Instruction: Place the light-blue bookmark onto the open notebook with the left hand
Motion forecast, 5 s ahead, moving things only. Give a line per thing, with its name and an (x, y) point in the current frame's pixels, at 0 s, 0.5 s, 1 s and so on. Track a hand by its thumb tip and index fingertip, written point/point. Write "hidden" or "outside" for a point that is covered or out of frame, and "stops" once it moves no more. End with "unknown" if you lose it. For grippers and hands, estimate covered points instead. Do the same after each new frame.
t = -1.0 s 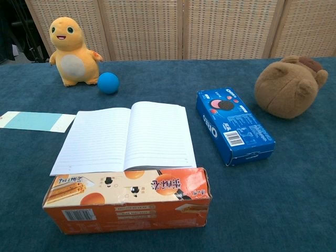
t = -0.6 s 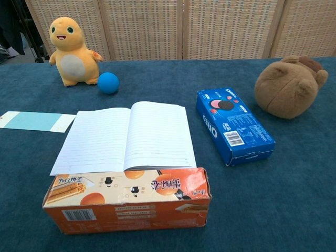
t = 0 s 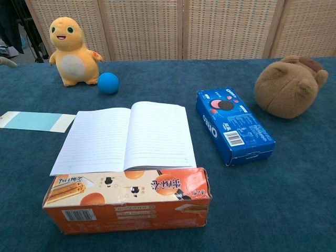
light-blue bookmark: (35, 121) (35, 121) (35, 121) (35, 121) (35, 122) (33, 121) (29, 112) (45, 75) (96, 58) (104, 109) (113, 138)
five-fingered robot hand: (0, 100)/(17, 66) (9, 116)/(29, 86) (15, 126)/(35, 100) (21, 129)/(40, 105) (26, 132)/(44, 109) (26, 132)/(42, 112) (21, 123)/(37, 103) (35, 87)/(53, 64) (84, 70)/(108, 46) (88, 115)/(119, 101) (97, 135)/(130, 130)

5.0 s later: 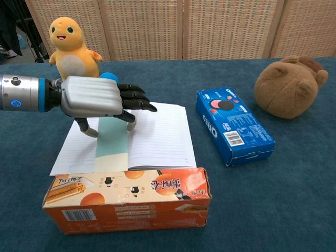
light-blue bookmark: (113, 138) (121, 137) (120, 136) (120, 136) (120, 136) (120, 136) (118, 137) (113, 139) stops
five-fingered robot hand: (97, 135)/(130, 130) (107, 135)/(138, 132) (100, 135)/(155, 117) (96, 97)/(140, 95) (68, 120)/(113, 125) (79, 129)/(122, 134) (83, 137)/(123, 142) (77, 140)/(117, 144) (78, 143)/(118, 147) (80, 143)/(120, 148) (78, 138)/(120, 142)

